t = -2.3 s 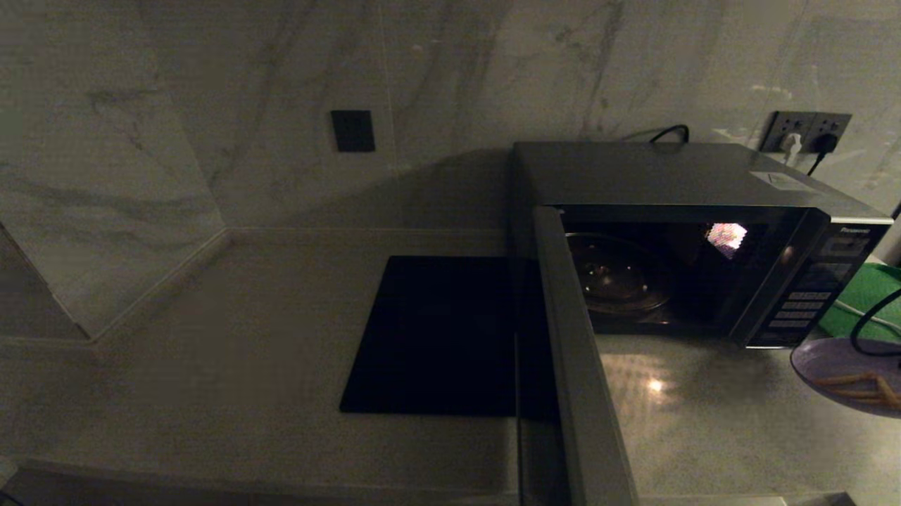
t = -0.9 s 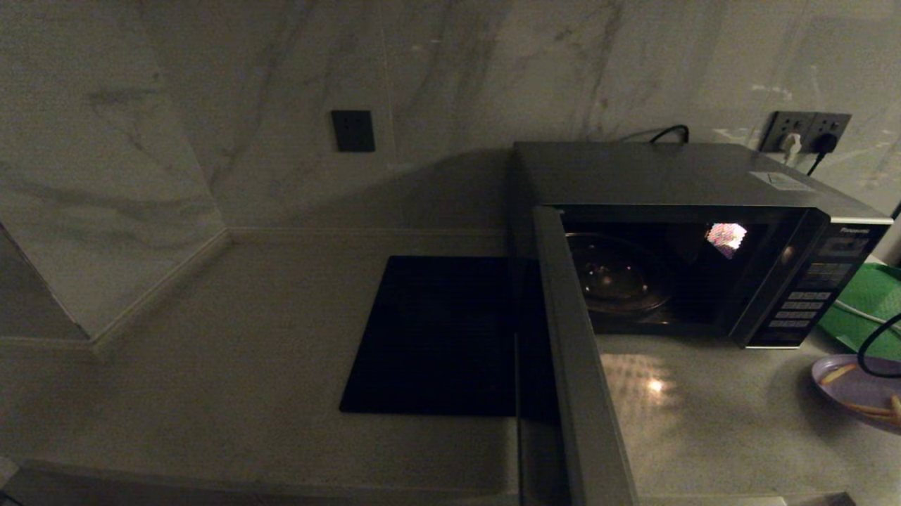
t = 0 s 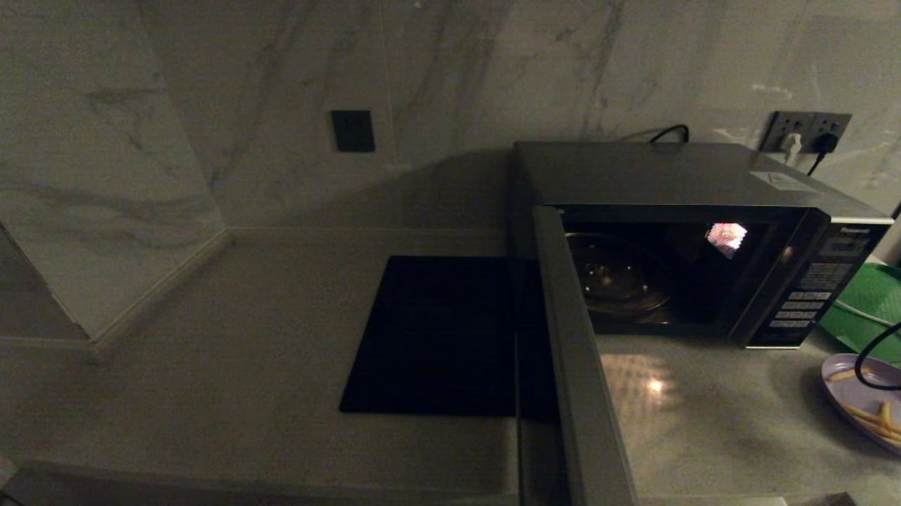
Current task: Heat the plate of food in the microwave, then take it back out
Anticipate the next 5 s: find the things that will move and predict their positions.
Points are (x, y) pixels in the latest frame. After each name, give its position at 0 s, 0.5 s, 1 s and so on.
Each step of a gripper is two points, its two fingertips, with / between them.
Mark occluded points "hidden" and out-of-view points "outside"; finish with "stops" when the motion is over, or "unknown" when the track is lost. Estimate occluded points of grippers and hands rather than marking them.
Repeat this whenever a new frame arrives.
robot's right gripper: outside outside outside outside outside outside (840, 168)/(843, 169) (767, 247)/(768, 248) (684, 341)/(686, 341) (617, 448)/(619, 447) (549, 495)/(552, 493)

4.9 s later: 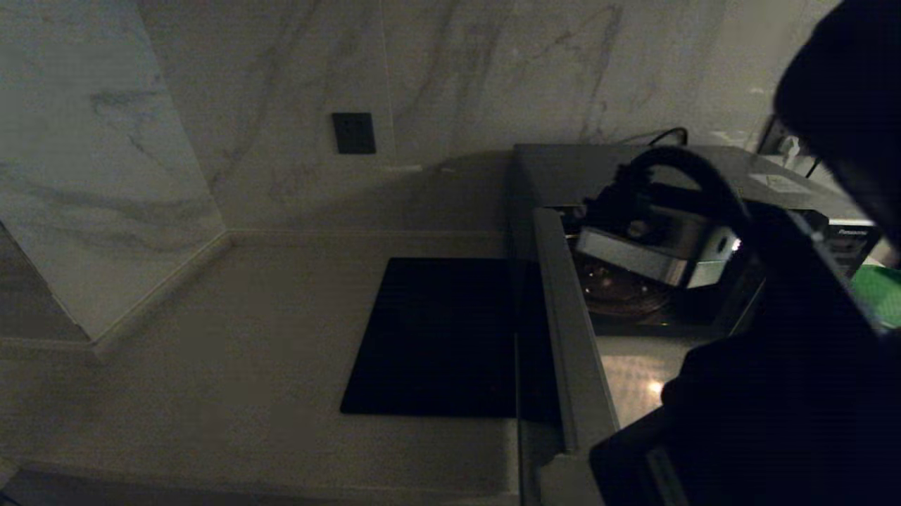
black glass microwave door: (566, 382) (566, 382) (572, 382) (595, 382) (634, 377) (678, 366) (700, 343) (694, 309) (675, 283) (666, 280) (666, 280)
robot's right gripper: (561, 490)/(564, 488) (531, 489)/(534, 487) (544, 439)/(547, 438) (572, 419)/(575, 419) (624, 369)/(627, 369) (676, 342)/(679, 343) (723, 324)/(725, 325) (732, 274)/(734, 274) (718, 260)/(720, 261) (705, 240)/(707, 241) (733, 250)/(735, 250)

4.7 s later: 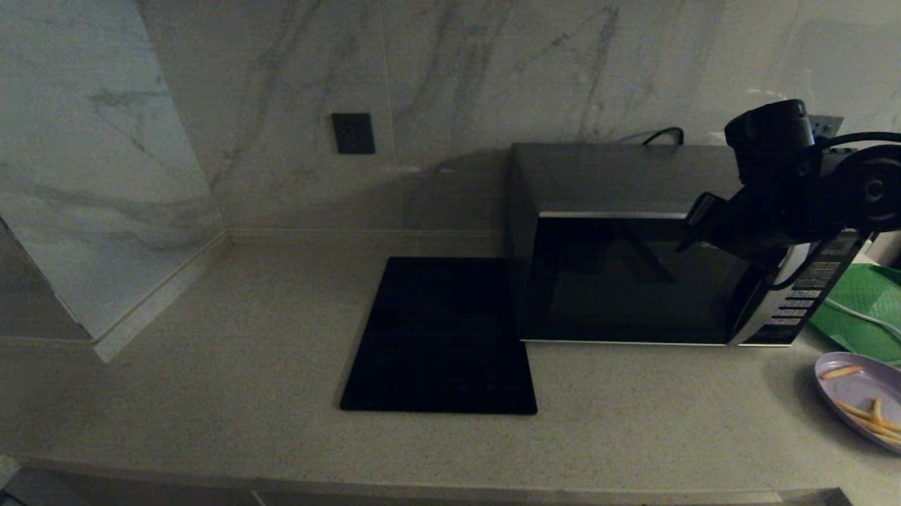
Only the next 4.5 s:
robot's right gripper: (707, 237)/(708, 238) (765, 262)/(768, 263) outside outside outside outside outside outside stops

